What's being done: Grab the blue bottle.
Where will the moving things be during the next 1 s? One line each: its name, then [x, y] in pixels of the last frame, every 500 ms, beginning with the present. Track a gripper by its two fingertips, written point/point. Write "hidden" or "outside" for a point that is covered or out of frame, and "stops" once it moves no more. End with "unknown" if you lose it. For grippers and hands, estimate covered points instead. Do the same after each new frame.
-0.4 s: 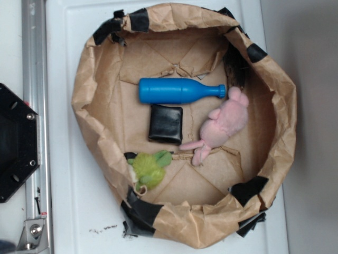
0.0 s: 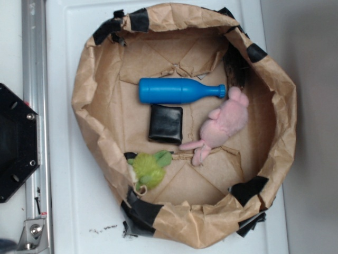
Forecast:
black robot gripper: outside [122, 117]/[123, 73] [190, 104]/[199, 78]

